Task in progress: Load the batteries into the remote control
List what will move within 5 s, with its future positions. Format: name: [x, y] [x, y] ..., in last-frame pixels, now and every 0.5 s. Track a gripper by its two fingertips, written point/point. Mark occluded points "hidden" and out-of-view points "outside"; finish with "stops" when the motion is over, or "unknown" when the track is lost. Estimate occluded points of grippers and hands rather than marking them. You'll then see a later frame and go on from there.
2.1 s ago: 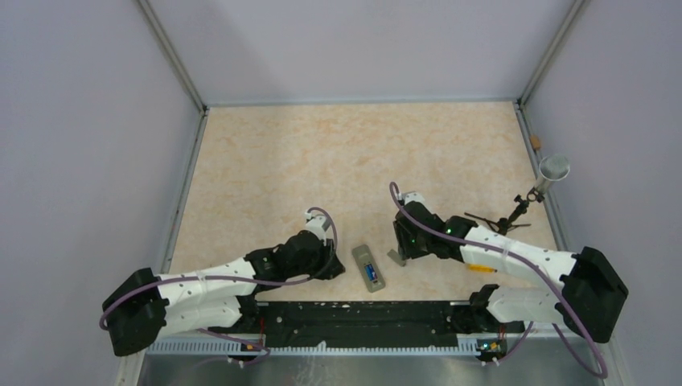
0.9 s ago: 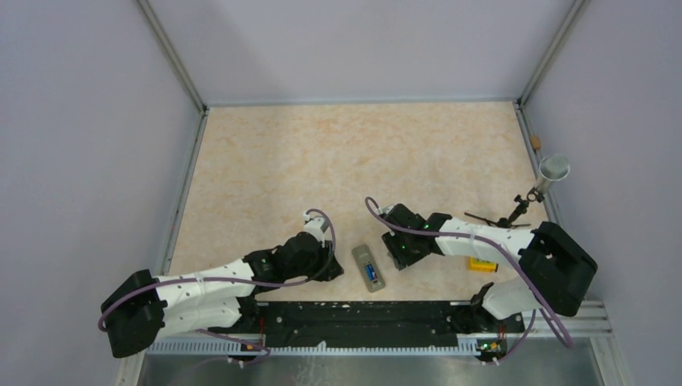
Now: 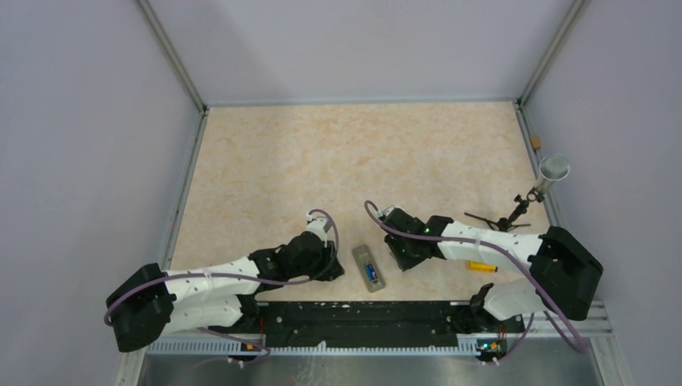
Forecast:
grey battery cover: hidden [396, 254] [396, 253] [396, 253] [396, 253] [390, 253] [382, 255] hidden hidden [374, 265] [374, 266]
robot's left gripper: [337, 269]/[343, 270] [350, 242]/[358, 243] [375, 230]/[383, 232] [374, 242]/[380, 243] [368, 248]/[374, 249] [348, 247]/[358, 248] [321, 244]/[332, 245] [312, 240]/[323, 241] stops
robot's right gripper: [401, 265]/[406, 262] [399, 261]/[404, 258] [399, 261]/[404, 258] [400, 261]/[405, 258] [401, 262]/[406, 259] [396, 260]/[400, 256] [388, 257]/[393, 253] [388, 268]/[391, 262] [386, 268]/[389, 263] stops

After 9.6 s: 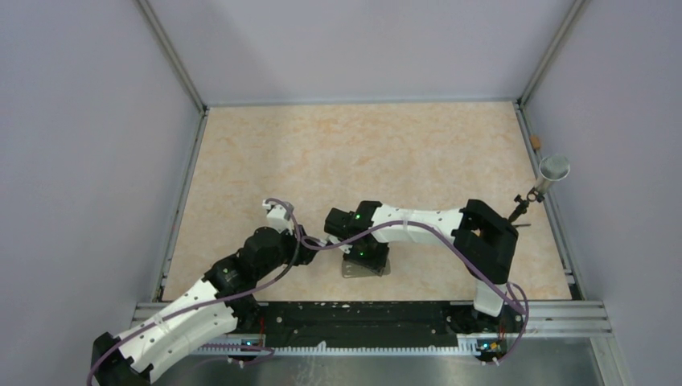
grey battery cover: [370, 268] [369, 267] [369, 267] hidden [358, 259] [355, 262] stops
robot's left gripper: [308, 243]/[319, 245] [305, 243]/[317, 244] [304, 246]/[316, 246] [317, 250]/[328, 250] [338, 259]/[347, 258] [344, 260]/[347, 259] [349, 262]/[349, 262] stops
robot's right gripper: [380, 273]/[382, 267] [379, 271]/[381, 265] [378, 268]/[380, 263] [380, 266]/[383, 261] [362, 264]/[365, 258] [357, 269]/[358, 263] [359, 270]/[361, 264] [360, 276]/[362, 261] [357, 273]/[358, 260] [358, 278]/[359, 264] [360, 273]/[361, 261]

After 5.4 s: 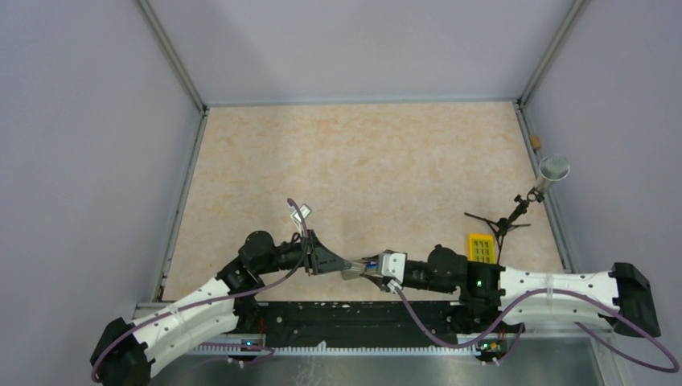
grey battery cover: [357, 265] [357, 264] [359, 259] [370, 254] [374, 250] [374, 250] [373, 252] [370, 256] [368, 261] stops
robot's left gripper: [350, 264]/[350, 264] [350, 264]/[350, 264] [333, 259]/[341, 258] [333, 272]/[343, 271] [346, 290]/[358, 290] [350, 281]/[364, 281] [350, 277]/[363, 276] [346, 269]/[359, 268] [325, 256]/[341, 256] [313, 250]/[329, 250] [313, 250]/[329, 250]
robot's right gripper: [360, 273]/[361, 260] [361, 267]/[361, 265] [366, 256]/[366, 254] [381, 246]/[382, 243] [387, 241]/[388, 239] [386, 245]/[387, 242] [386, 245]/[388, 243] [385, 254]/[386, 252] [381, 262]/[382, 260] [380, 267]/[381, 265] [376, 267]/[377, 265]

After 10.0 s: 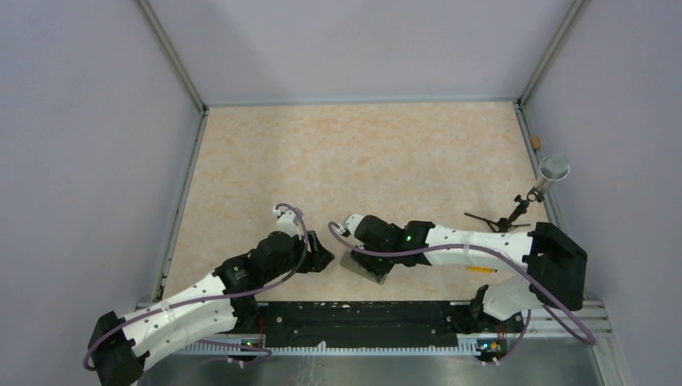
grey battery cover: [368, 269] [368, 269] [368, 269] [368, 269] [368, 269] [368, 269] [368, 269] [368, 269] [368, 269] [369, 270] [351, 290]

